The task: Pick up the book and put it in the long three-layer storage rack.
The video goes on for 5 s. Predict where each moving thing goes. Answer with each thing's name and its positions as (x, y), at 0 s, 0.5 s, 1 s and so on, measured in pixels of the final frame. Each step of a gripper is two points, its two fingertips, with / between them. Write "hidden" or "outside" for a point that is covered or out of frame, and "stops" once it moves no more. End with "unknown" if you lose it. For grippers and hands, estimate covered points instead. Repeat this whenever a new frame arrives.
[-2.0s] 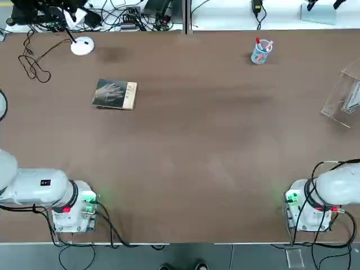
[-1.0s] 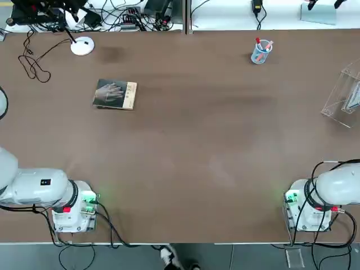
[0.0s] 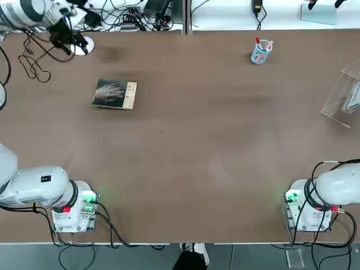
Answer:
left gripper: (87, 53)/(70, 55) (88, 71)/(71, 72) (89, 83)/(75, 84) (92, 86)/(79, 88) (92, 83)/(82, 85) (94, 83)/(85, 86) (94, 82)/(87, 86) (96, 79)/(91, 83) (100, 82)/(94, 86) (101, 81)/(96, 86) (103, 83)/(99, 88)

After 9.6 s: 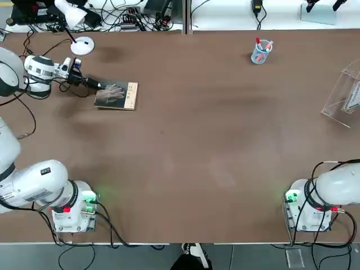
dark book with a hand on the cover: (116, 95) (116, 93) (116, 91) (119, 87) (125, 78) (137, 68) (153, 57) (169, 51) (185, 45) (199, 43) (207, 40)
left gripper: (105, 88)/(103, 91) (104, 85)/(103, 87) (104, 81)/(103, 84) (107, 75)/(105, 79) (113, 66)/(111, 70) (125, 56)/(123, 60) (139, 45)/(138, 50) (155, 39)/(153, 44) (170, 34)/(168, 39) (184, 31)/(182, 36) (190, 29)/(189, 34)
right gripper: (308, 12)/(335, 11) (308, 12)/(335, 11) (308, 12)/(335, 11) (308, 12)/(335, 11) (308, 12)/(335, 11) (308, 12)/(335, 11) (308, 12)/(335, 11) (307, 13)/(333, 11) (306, 13)/(332, 11) (302, 15)/(328, 14) (294, 20)/(317, 20)

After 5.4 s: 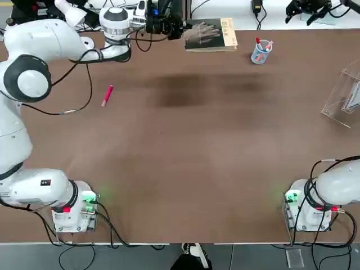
dark book with a hand on the cover: (210, 35) (218, 37) (224, 39) (226, 36) (228, 37) (230, 40) stops
left gripper: (192, 26)/(192, 31) (200, 28)/(200, 33) (206, 30)/(205, 35) (207, 28)/(206, 33) (209, 30)/(208, 35) (211, 32)/(210, 37) stops
right gripper: (286, 22)/(308, 25) (284, 15)/(301, 25) (278, 13)/(289, 29) (282, 15)/(288, 33) (278, 15)/(281, 35) (274, 17)/(274, 37) (269, 17)/(267, 38) (266, 19)/(264, 40) (261, 23)/(260, 44) (257, 27)/(258, 47) (256, 30)/(257, 49)

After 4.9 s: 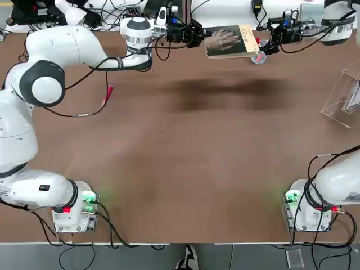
dark book with a hand on the cover: (231, 42) (231, 42) (231, 42) (231, 42) (231, 41) (232, 40) (236, 37) (245, 32) (257, 31) (270, 33) (287, 40)
left gripper: (212, 33)/(211, 38) (212, 33)/(211, 38) (212, 33)/(211, 38) (212, 33)/(211, 38) (212, 33)/(211, 38) (212, 33)/(212, 39) (213, 32)/(212, 40) (211, 29)/(209, 39) (207, 25)/(204, 38) (199, 26)/(193, 37) (182, 25)/(174, 35)
right gripper: (256, 29)/(258, 49) (254, 31)/(257, 51) (252, 32)/(256, 53) (249, 33)/(254, 53) (245, 36)/(251, 50) (246, 40)/(248, 45) (251, 37)/(253, 43) (261, 33)/(262, 38) (272, 32)/(273, 37) (284, 32)/(286, 37) (301, 36)/(303, 40)

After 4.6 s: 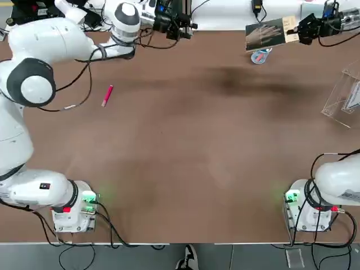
dark book with a hand on the cover: (272, 34) (291, 41) (310, 49) (332, 57) (345, 61) (351, 65) (354, 71) (355, 75) (357, 80) stops
left gripper: (197, 26)/(191, 37) (178, 24)/(170, 34) (159, 22)/(149, 31) (145, 19)/(133, 27) (140, 16)/(126, 25) (131, 16)/(117, 23) (120, 17)/(105, 23) (112, 21)/(96, 25) (107, 23)/(91, 26) (99, 25)/(83, 26) (91, 27)/(72, 27)
right gripper: (287, 32)/(288, 37) (305, 37)/(306, 41) (322, 41)/(325, 45) (345, 48)/(348, 51) (358, 51)/(359, 54) outside outside outside outside outside outside

